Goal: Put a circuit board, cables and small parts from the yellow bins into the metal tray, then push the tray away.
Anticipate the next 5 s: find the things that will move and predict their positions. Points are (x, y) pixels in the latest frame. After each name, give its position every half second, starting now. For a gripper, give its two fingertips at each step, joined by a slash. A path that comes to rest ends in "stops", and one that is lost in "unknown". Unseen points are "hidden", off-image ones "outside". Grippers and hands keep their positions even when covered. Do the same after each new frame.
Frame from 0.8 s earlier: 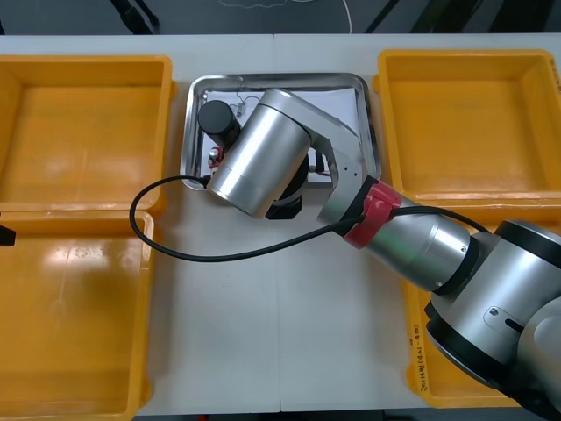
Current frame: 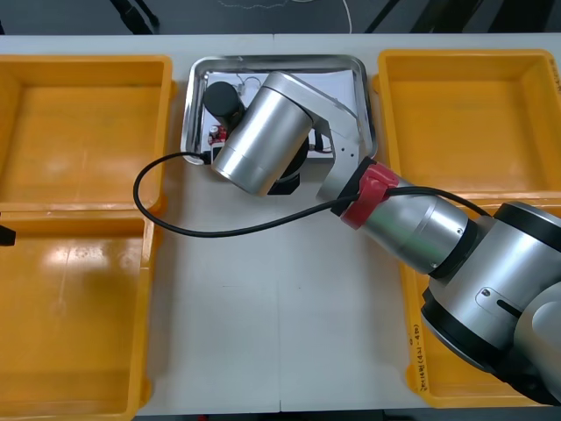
metal tray: (279, 109) (276, 98) stops
robot's right gripper: (278, 165)/(278, 159) (276, 153)/(276, 147) (281, 152)/(281, 146) (281, 162)/(280, 137) (286, 168)/(285, 141) (276, 170)/(277, 141) (314, 173)/(323, 144) (356, 179)/(377, 157) (412, 185)/(439, 170) (452, 216)/(482, 211) (473, 238)/(504, 235)

